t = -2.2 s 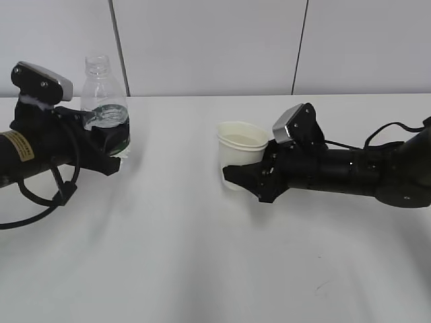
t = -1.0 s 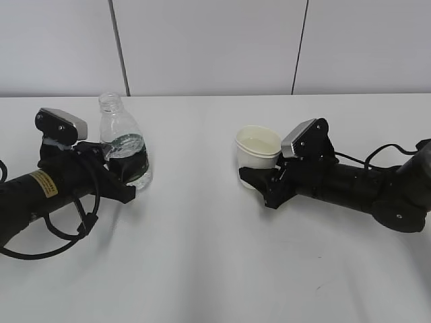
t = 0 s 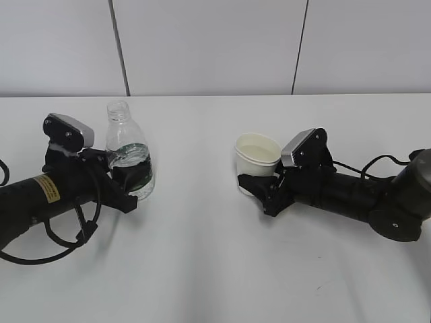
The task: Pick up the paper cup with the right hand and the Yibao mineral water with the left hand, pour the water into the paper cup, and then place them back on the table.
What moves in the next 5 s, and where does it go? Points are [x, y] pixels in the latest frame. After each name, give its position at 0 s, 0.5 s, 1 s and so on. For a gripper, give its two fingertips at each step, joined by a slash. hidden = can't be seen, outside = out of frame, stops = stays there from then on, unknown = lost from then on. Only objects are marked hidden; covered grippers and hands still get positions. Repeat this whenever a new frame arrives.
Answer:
robot's left gripper: [133, 159]/[146, 168] [134, 160]/[151, 171] [131, 160]/[152, 175] [122, 168]/[143, 184] [99, 186]/[123, 200] [55, 184]/[83, 192] [17, 182]/[48, 186] [2, 153]/[35, 157] outside/[26, 118] outside/[0, 110] outside
robot's right gripper: [244, 179]/[260, 163] [241, 181]/[260, 161] [239, 185]/[259, 163] [252, 205]/[274, 184] [266, 209]/[290, 191] [305, 189]/[332, 177] [327, 178]/[357, 168] [342, 132]/[376, 128] [343, 109]/[377, 105] [352, 108]/[387, 104] [374, 115]/[412, 111]

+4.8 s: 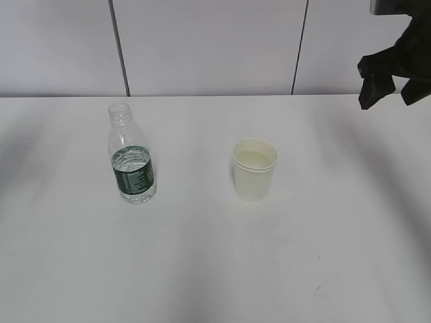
robot's right gripper: [366, 104]/[403, 100] [379, 118]/[419, 115] [426, 95]/outside outside outside outside outside outside outside stops

